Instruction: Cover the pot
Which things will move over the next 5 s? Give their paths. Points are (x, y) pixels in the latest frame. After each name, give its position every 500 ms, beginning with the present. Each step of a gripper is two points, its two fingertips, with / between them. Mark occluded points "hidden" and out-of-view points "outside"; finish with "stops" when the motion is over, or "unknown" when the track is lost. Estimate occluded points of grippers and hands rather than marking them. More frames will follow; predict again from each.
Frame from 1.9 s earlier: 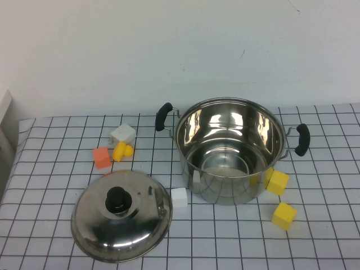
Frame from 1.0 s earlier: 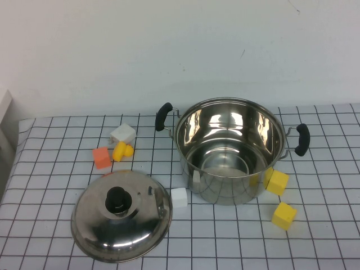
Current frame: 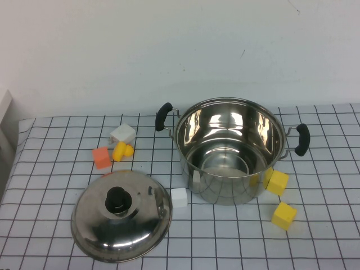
steel pot lid with black knob: (121, 216) (121, 216) (121, 216) (121, 216) (121, 216) (121, 216) (121, 216) (121, 216) (119, 215) (147, 189) (182, 156)
robot's left gripper: outside outside outside outside (18, 131)/(18, 131) (85, 147)/(93, 147) (102, 175)/(126, 179) (110, 179)/(134, 181) (111, 184)/(125, 185) (100, 155)/(116, 156) (98, 80)/(116, 82)

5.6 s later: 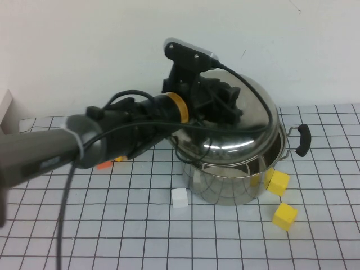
steel pot lid with black knob: (224, 118) (228, 126) (232, 132) (233, 129) (235, 135) (234, 136) (234, 137) stops
robot's left gripper: (223, 79)/(239, 84) (237, 98)/(252, 104) (238, 98)/(253, 105) (241, 97)/(255, 103) (240, 101)/(254, 107) (237, 105)/(251, 109) (232, 105)/(254, 113) (203, 51)/(228, 58) (164, 1)/(168, 2) (79, 15)/(79, 15) (4, 168)/(4, 168)

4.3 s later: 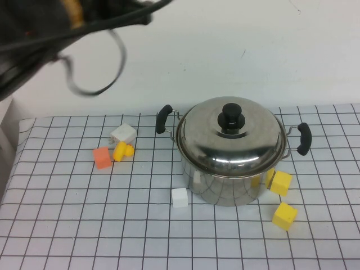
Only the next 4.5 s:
robot's left gripper: outside (27, 109)/(27, 109) outside outside outside outside outside outside stops

